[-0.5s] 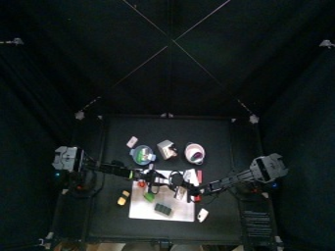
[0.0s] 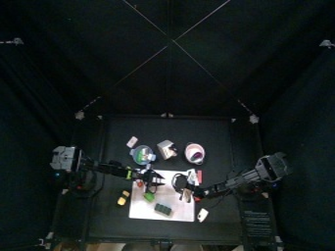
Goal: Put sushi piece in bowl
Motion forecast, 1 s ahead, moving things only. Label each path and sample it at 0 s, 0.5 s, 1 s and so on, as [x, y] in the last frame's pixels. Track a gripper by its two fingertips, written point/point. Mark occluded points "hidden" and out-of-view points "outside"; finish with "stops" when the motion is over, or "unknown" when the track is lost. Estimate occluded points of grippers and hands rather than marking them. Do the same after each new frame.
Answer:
white sushi piece: [162, 181] [148, 167] [145, 152]
left gripper: [165, 179]/[165, 184] [149, 164]/[149, 170] [146, 149]/[147, 155]

